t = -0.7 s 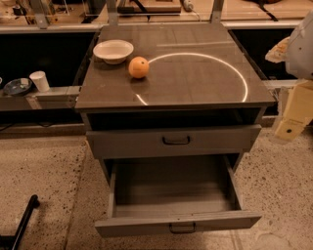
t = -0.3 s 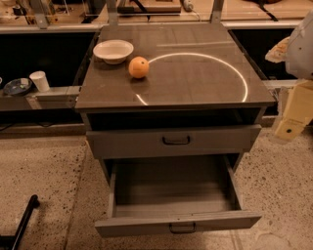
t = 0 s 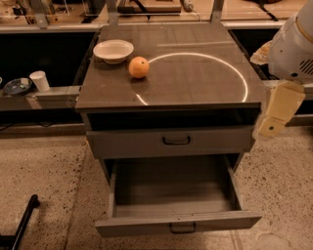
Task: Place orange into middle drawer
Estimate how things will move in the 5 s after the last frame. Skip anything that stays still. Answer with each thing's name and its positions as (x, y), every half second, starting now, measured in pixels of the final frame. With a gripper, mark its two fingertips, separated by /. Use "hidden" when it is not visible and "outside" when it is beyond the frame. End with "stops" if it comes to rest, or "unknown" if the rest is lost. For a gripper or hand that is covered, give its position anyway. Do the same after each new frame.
orange: (139, 67) (139, 67) (139, 67) (139, 67) (139, 67) (139, 67) (139, 67) (137, 68) (136, 70) (136, 81) (140, 101)
robot gripper with yellow fingers: (261, 137)/(252, 60) (194, 112)/(194, 49) (155, 95)/(165, 44) (135, 85)/(152, 44) (125, 81)/(145, 45) (122, 82)/(142, 49) (123, 85)/(141, 54) (127, 80)/(137, 59) (128, 80)/(136, 61) (130, 94)/(137, 70) (135, 116)/(139, 88)

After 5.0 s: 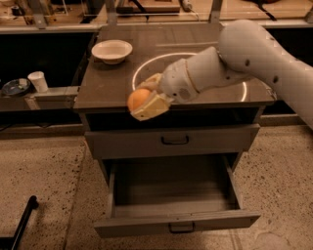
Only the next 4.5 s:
orange: (140, 101) (152, 127) (164, 150) (176, 171) (176, 179) (171, 181) (167, 183) (166, 186) (165, 189) (165, 189)
robot gripper with yellow fingers: (135, 116)/(139, 88) (148, 141)/(150, 116) (160, 163)/(161, 140) (173, 184)/(172, 161) (172, 192)/(173, 170) (166, 193)/(168, 172) (163, 193)/(166, 174) (162, 195)/(164, 177) (161, 198)/(164, 180) (161, 198)/(164, 180)

